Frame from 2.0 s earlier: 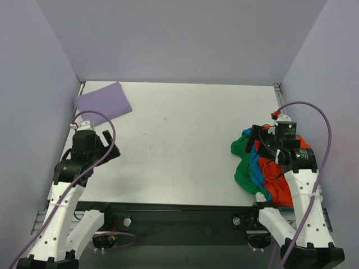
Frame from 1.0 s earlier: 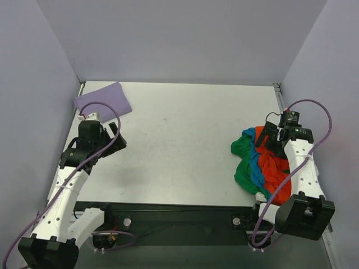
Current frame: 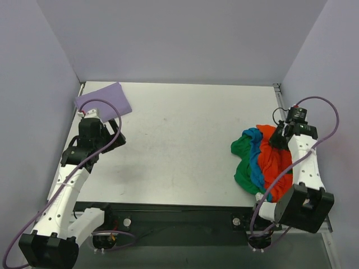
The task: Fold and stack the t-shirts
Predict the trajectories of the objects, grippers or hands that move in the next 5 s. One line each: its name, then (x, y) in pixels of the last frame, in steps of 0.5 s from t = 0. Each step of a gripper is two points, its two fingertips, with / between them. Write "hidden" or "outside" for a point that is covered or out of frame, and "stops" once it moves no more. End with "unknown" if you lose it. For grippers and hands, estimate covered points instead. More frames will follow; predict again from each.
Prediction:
orange t-shirt: (281, 162) (291, 160) (285, 126) (233, 112) (187, 139) (189, 159) (194, 159) (194, 159) (193, 159) (179, 152) (171, 147)
robot's left gripper: (106, 144)/(124, 137) (108, 142)/(125, 136) (108, 137)/(126, 130) (108, 133)/(125, 126) (104, 132)/(122, 124) (111, 140)/(129, 136) (141, 165)/(157, 165) (147, 172)/(162, 172) (153, 168)/(153, 168) (141, 124)/(141, 124) (138, 91)/(149, 91)
robot's right gripper: (271, 144)/(273, 145) (300, 125)/(303, 127) (312, 76)/(315, 77) (247, 57)/(248, 57) (183, 92)/(186, 92) (214, 137)/(232, 140) (207, 139)/(223, 143) (206, 141)/(222, 144) (207, 146)/(222, 149) (208, 150)/(223, 154) (206, 153)/(221, 156)

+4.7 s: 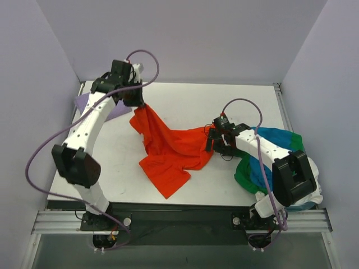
orange t-shirt: (172, 149) (171, 146) (171, 143) (171, 142) (170, 138) (168, 133) (169, 135) (169, 135) (169, 135) (166, 136) (164, 137)
robot's left gripper: (144, 106)/(144, 106) (134, 95)/(148, 94) (126, 147)/(140, 146) (134, 152)/(144, 150) (143, 134)/(143, 134) (131, 135)/(142, 133) (127, 149)/(136, 147) (130, 151)/(136, 150) (136, 150)/(136, 150) (117, 141)/(117, 141) (120, 154)/(120, 154)
robot's right gripper: (208, 152)/(223, 155) (204, 149)/(219, 151) (197, 142)/(212, 144) (202, 144)/(207, 144) (206, 135)/(208, 136) (216, 166)/(227, 168) (212, 161)/(222, 163) (212, 161)/(222, 163) (212, 161)/(223, 164) (211, 144)/(223, 147) (200, 137)/(211, 139)

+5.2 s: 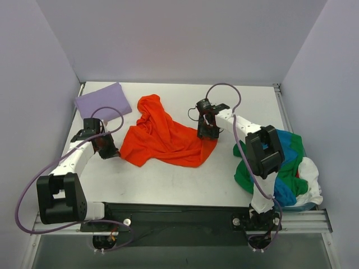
orange t-shirt: (164, 137) (164, 136) (157, 129) (158, 138) (158, 141) (158, 141) (158, 141) (158, 141) (158, 141) (158, 130) (157, 120)
robot's left gripper: (120, 154)/(120, 154) (117, 142)/(117, 142) (94, 133)/(94, 133) (107, 157)/(107, 157) (109, 156)/(109, 156) (108, 154)/(108, 154) (108, 154)/(108, 154) (108, 154)/(108, 154) (108, 154)/(108, 154) (99, 128)/(99, 128) (66, 87)/(66, 87)
robot's right gripper: (202, 138)/(211, 139) (210, 127)/(212, 128) (222, 151)/(227, 153) (219, 164)/(230, 167) (209, 152)/(218, 154) (210, 157)/(219, 159) (217, 161)/(225, 163) (218, 166)/(224, 168) (219, 166)/(221, 167) (227, 129)/(229, 130) (253, 112)/(256, 113)

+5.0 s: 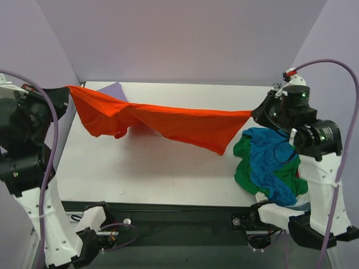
orange t-shirt: (157, 119) (159, 140) (179, 107) (145, 91) (153, 142) (173, 162) (172, 163) (172, 163) (172, 162) (168, 153) (165, 147)
robot's left gripper: (66, 87)/(66, 87) (83, 71)/(83, 71) (99, 51)/(99, 51) (46, 63)/(46, 63) (57, 41)/(57, 41) (127, 103)/(136, 97) (125, 133)/(135, 126) (126, 164)/(136, 156) (124, 164)/(134, 156) (122, 148)/(132, 140) (119, 135)/(129, 129)
robot's right gripper: (253, 112)/(256, 113) (253, 98)/(256, 99) (251, 72)/(253, 73) (276, 73)/(279, 74) (268, 73)/(271, 75) (225, 106)/(239, 111) (213, 117)/(228, 121) (207, 152)/(222, 155) (207, 153)/(221, 157) (202, 144)/(216, 147) (198, 135)/(212, 138)

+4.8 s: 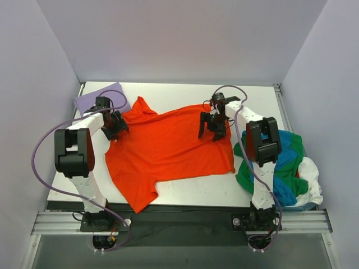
orange t-shirt: (165, 147) (165, 147) (165, 147) (165, 146) (164, 139) stops
robot's left gripper: (118, 138)/(128, 131) (122, 130)/(133, 124) (122, 164)/(133, 157) (118, 166)/(128, 159) (116, 148)/(126, 141) (114, 139)/(125, 133) (111, 154)/(121, 149) (114, 180)/(121, 176) (119, 182)/(124, 179) (122, 182)/(122, 182) (113, 177)/(113, 177)
robot's right gripper: (199, 137)/(213, 140) (200, 132)/(214, 135) (206, 156)/(221, 158) (204, 154)/(219, 156) (199, 143)/(214, 146) (196, 135)/(210, 138) (196, 127)/(211, 131) (202, 141)/(217, 144) (202, 140)/(217, 143) (203, 142)/(218, 145) (218, 158)/(230, 161)

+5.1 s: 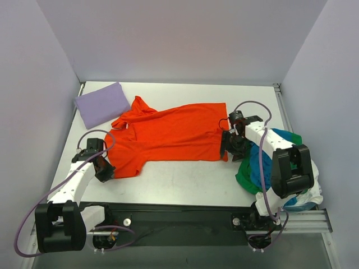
orange t-shirt: (163, 137) (163, 137) (164, 138) (166, 140) (168, 146) (168, 151) (168, 151) (167, 149) (167, 144) (169, 141) (170, 140)
robot's left gripper: (112, 177)/(112, 177) (113, 177)/(113, 177) (113, 177)/(113, 177) (110, 169)/(110, 169) (107, 179)/(107, 179) (104, 180)/(104, 180) (105, 180)/(105, 180) (107, 171)/(107, 171) (115, 150)/(115, 150) (118, 135)/(118, 135) (120, 126)/(120, 126)
robot's right gripper: (221, 158)/(233, 160) (223, 159)/(232, 161) (226, 160)/(229, 161) (227, 164)/(229, 164) (232, 179)/(234, 179) (234, 188)/(237, 188) (234, 188)/(237, 188) (231, 173)/(233, 174) (232, 161)/(235, 162) (232, 154)/(234, 154) (232, 151)/(234, 152)

